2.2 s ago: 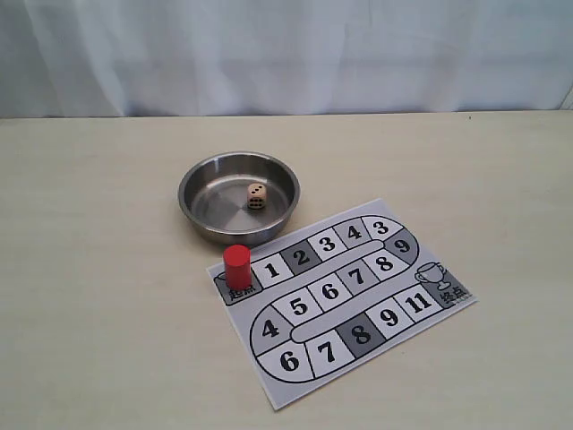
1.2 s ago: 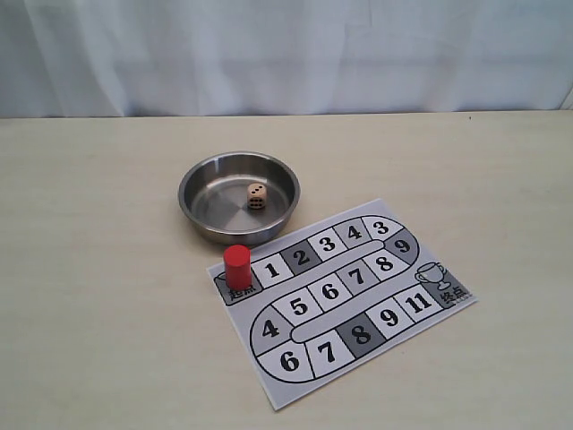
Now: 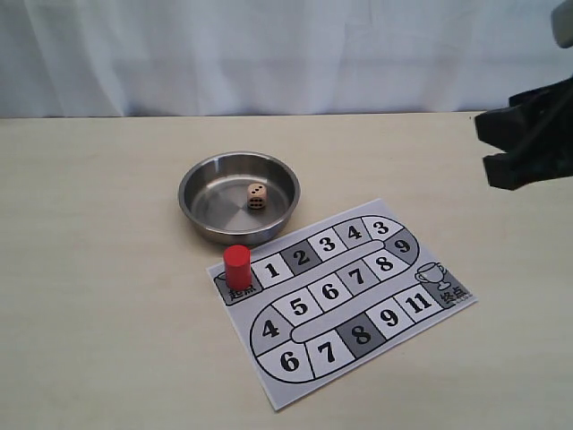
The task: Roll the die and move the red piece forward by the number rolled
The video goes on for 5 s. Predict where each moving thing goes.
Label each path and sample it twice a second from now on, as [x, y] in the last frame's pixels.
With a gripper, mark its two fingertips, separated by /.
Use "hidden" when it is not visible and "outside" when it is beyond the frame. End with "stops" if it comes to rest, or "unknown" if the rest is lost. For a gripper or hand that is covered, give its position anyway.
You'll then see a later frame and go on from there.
robot's right gripper: [485, 118]/[518, 102] [370, 121]/[412, 111] [247, 141]/[282, 133] [225, 141]/[264, 135] [228, 172]/[265, 166] [233, 189]/[268, 182] [233, 192]/[268, 185] [237, 193]/[264, 186] [235, 192]/[262, 185] [233, 198]/[259, 192] [235, 191]/[256, 186]

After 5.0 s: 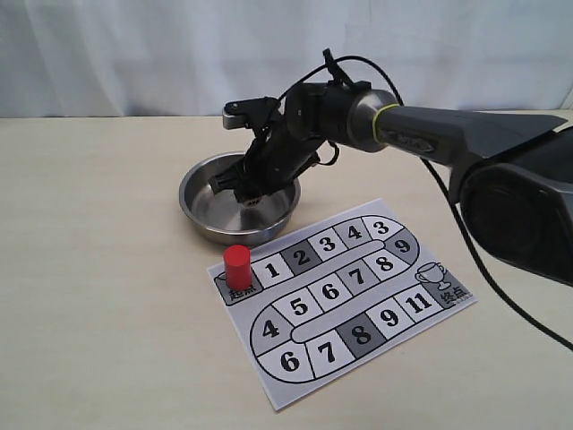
wooden die: [251, 193] [296, 191] [386, 199] [513, 214] [498, 210] [417, 232] [336, 254] [271, 271] stops
robot's right gripper: [235, 191]/[256, 186] [261, 165]/[284, 158] [355, 205]/[380, 197] [500, 211]/[530, 205] [477, 206]/[504, 204] [393, 186]/[451, 191] [412, 192]/[469, 194] [434, 192]/[437, 191] [354, 222]/[357, 221] [309, 268]/[311, 266] [304, 283]/[307, 281]

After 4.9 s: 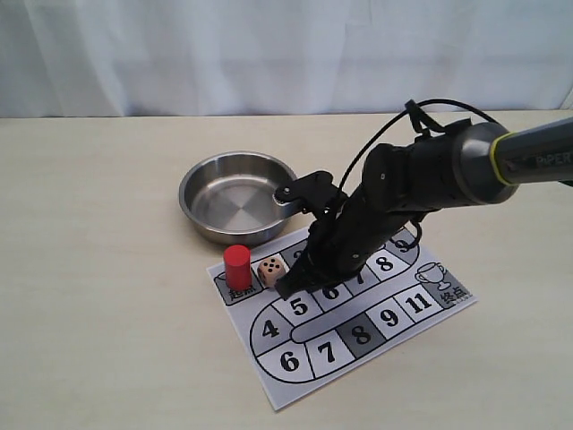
red cylindrical game piece: [237, 267] [237, 267] [237, 267] [237, 267] [237, 267] [237, 267] [245, 258] [251, 253] [250, 246] [271, 225] [299, 232]
robot's right gripper: [304, 281]/[307, 279] [302, 284]/[305, 283] [271, 270]/[305, 254] [225, 252]/[268, 227] [219, 260]/[263, 238] [209, 256]/[252, 238] [223, 255]/[249, 244] [238, 246]/[263, 237] [235, 244]/[261, 234] [248, 217]/[274, 208] [284, 222]/[308, 211]

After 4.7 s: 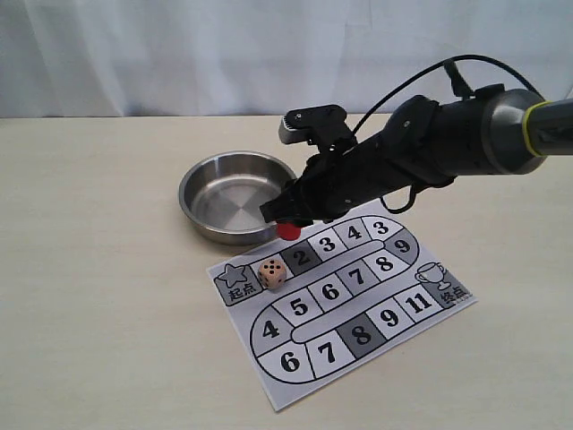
red cylindrical game piece: [288, 219] [306, 240] [308, 240] [321, 221] [333, 217] [343, 218] [353, 219] [373, 215] [381, 213] stops
robot's right gripper: [272, 211]/[297, 204] [290, 230]/[313, 219] [291, 241]/[314, 229] [308, 210]/[331, 199] [310, 227]/[333, 217] [332, 190]/[356, 182] [337, 216]/[361, 209] [370, 187]/[395, 182] [367, 208]/[391, 204] [357, 205]/[401, 197] [375, 147]/[409, 144]

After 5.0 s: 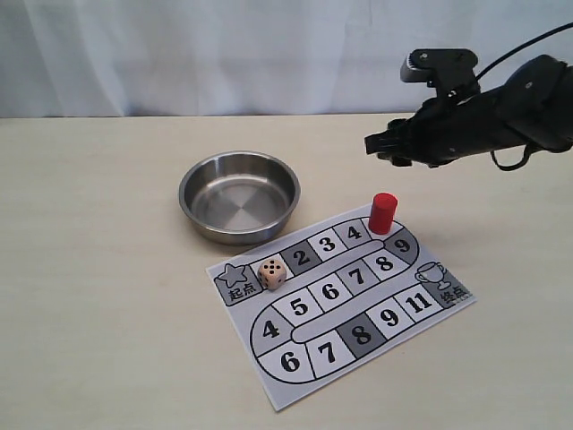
robot's right gripper: [375, 147]/[409, 144] [453, 170]/[470, 170] [490, 183]/[493, 182] [529, 156]/[533, 156] outside outside outside outside outside outside outside

